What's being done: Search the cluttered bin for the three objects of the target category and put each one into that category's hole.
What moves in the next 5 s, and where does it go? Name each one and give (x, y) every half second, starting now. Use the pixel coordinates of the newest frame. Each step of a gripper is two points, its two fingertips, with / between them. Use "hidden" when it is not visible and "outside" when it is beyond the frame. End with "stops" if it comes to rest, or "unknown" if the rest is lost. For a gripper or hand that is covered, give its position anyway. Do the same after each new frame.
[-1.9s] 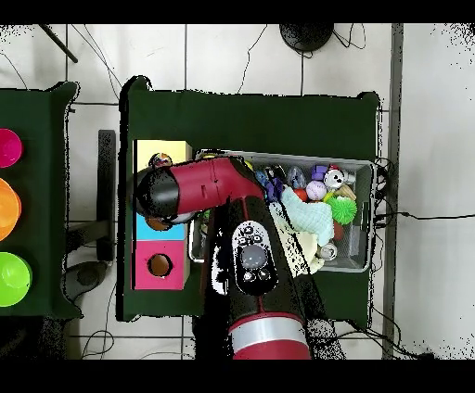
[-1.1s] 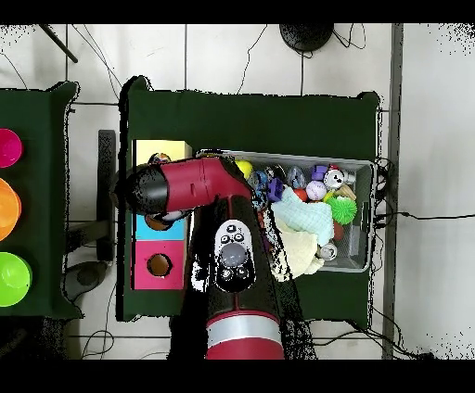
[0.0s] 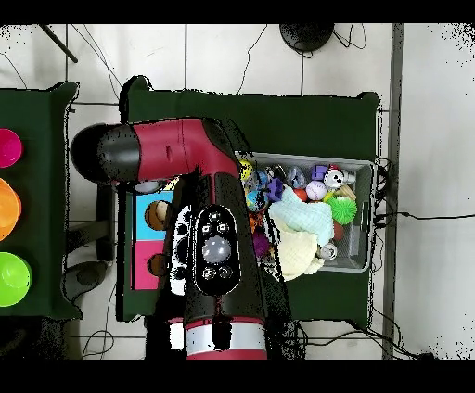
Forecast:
gripper: (169, 164)/(169, 164) (169, 157)/(169, 157) (172, 155)/(172, 155) (171, 155)/(171, 155) (165, 155)/(165, 155) (161, 158)/(161, 158) (165, 157)/(165, 157) (170, 158)/(170, 158) (170, 156)/(170, 156) (164, 157)/(174, 156) (164, 157)/(174, 156)

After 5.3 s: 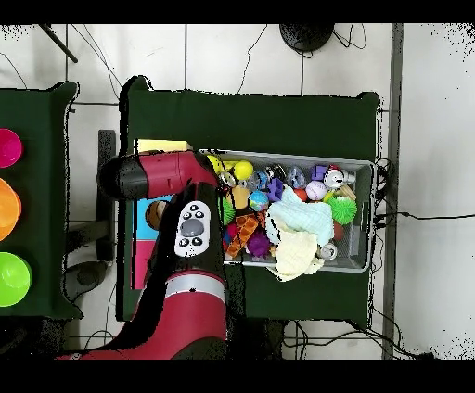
gripper: (164, 158)/(174, 156) (170, 158)/(170, 158) (174, 160)/(174, 160) (174, 162)/(174, 162) (170, 170)/(170, 170) (173, 166)/(173, 166) (170, 162)/(186, 161) (173, 160)/(189, 159) (173, 161)/(189, 159) (173, 161)/(189, 159) (181, 160)/(181, 160)

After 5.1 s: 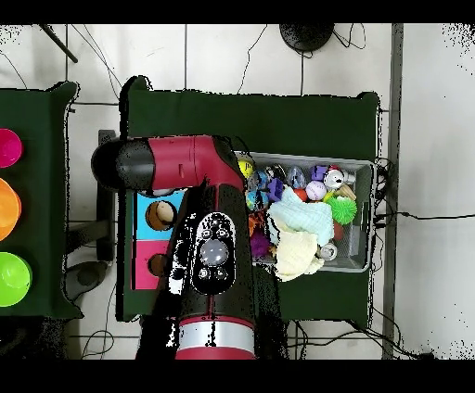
gripper: (181, 160)/(181, 160) (181, 160)/(181, 160) (164, 166)/(164, 166) (136, 180)/(136, 180) (134, 181)/(134, 181) (139, 178)/(155, 177) (144, 176)/(160, 174) (152, 171)/(152, 171) (153, 170)/(153, 170) (156, 189)/(156, 189) (180, 174)/(180, 174)

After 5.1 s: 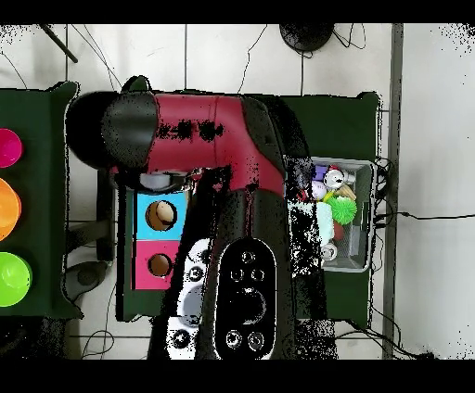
gripper: (190, 166)/(190, 166) (208, 150)/(208, 150) (205, 147)/(205, 147) (203, 147)/(203, 147) (204, 142)/(204, 142) (204, 141)/(204, 141) (201, 141)/(201, 141) (194, 144)/(194, 144) (191, 141)/(191, 141) (186, 146)/(186, 146) (185, 153)/(185, 153)

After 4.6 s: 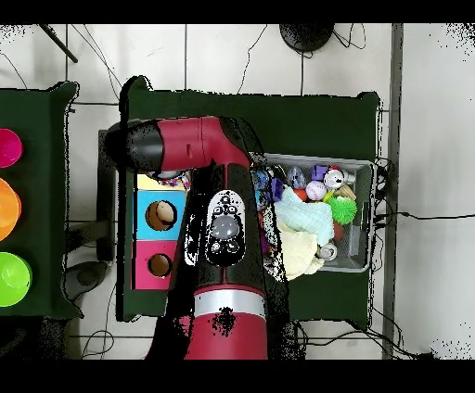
multicoloured polka-dot cloth: (174, 167) (173, 169) (172, 170) (170, 172) (164, 173) stops
gripper: (186, 145)/(186, 145) (185, 153)/(185, 153) (185, 157)/(185, 157) (181, 159)/(181, 159) (173, 161)/(173, 161) (165, 162)/(165, 162) (168, 162)/(168, 162) (173, 159)/(173, 159) stops

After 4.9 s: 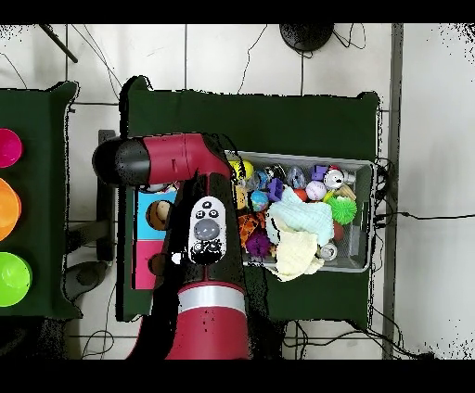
gripper: (173, 159)/(173, 159) (173, 159)/(173, 159) (173, 160)/(173, 160) (176, 160)/(176, 160) (181, 161)/(181, 161) (179, 156)/(179, 156) (180, 157)/(180, 157) (178, 158)/(178, 158) (169, 165)/(169, 165) stops

